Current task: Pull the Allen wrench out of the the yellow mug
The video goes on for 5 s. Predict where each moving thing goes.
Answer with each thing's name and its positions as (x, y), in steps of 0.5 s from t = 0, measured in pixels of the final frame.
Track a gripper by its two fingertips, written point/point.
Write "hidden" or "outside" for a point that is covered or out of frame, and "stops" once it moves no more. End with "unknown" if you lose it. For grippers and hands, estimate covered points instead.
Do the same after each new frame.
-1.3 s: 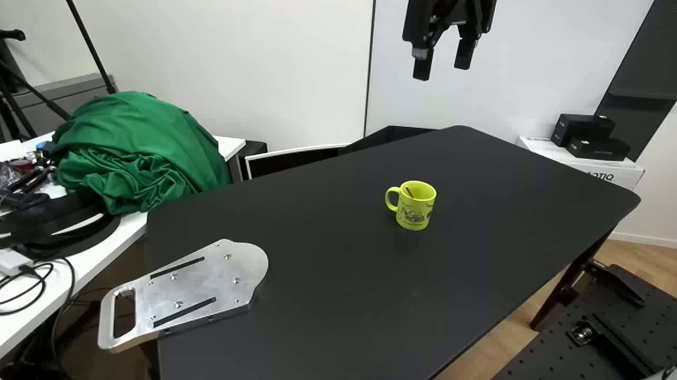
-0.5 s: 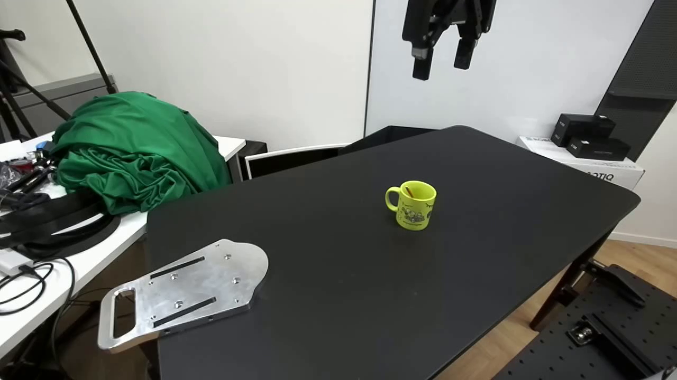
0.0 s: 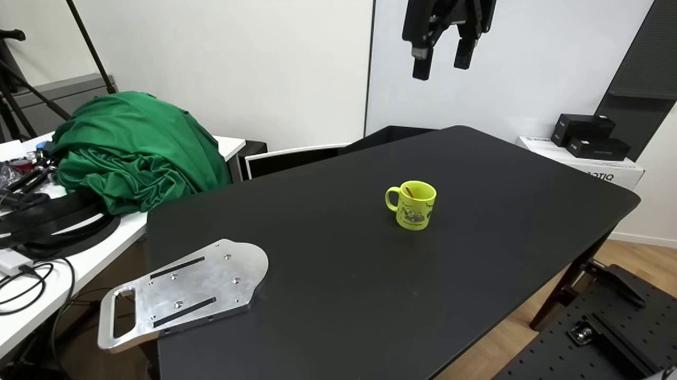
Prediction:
gripper: (458, 67)/(421, 77) (458, 67)/(421, 77) (458, 67)/(421, 77) (443, 72)/(407, 83) (412, 94)/(379, 110) (405, 100)/(372, 119) (416, 128)/(383, 146) (417, 151)/(384, 166) (429, 175)/(394, 188) (443, 190)/(408, 201) (443, 196)/(407, 205)

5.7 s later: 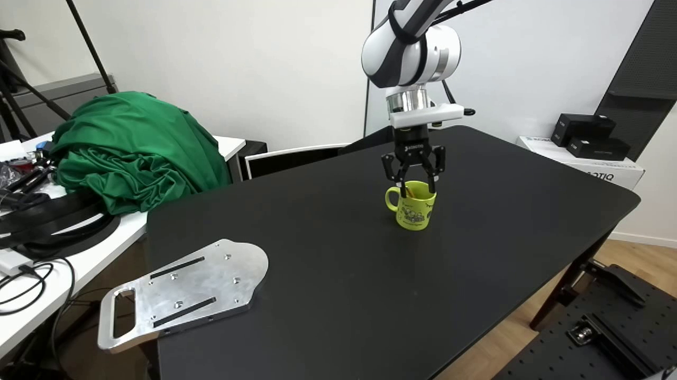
orange Allen wrench: (415, 204) (418, 204) (415, 199) (411, 182) (408, 157) (415, 137) (459, 137) (488, 161) (495, 182) (492, 194) (492, 194)
yellow mug: (414, 206) (413, 206) (411, 205) (406, 202) (400, 198) stops
gripper: (431, 192)/(404, 197) (424, 195)/(416, 196) (423, 190)/(419, 191) (411, 170)/(407, 170) (401, 140)/(397, 139) (421, 127)/(417, 127) (465, 131)/(462, 132) (495, 158)/(491, 159) (503, 180)/(499, 181) (498, 171)/(480, 177) (483, 158)/(451, 161)

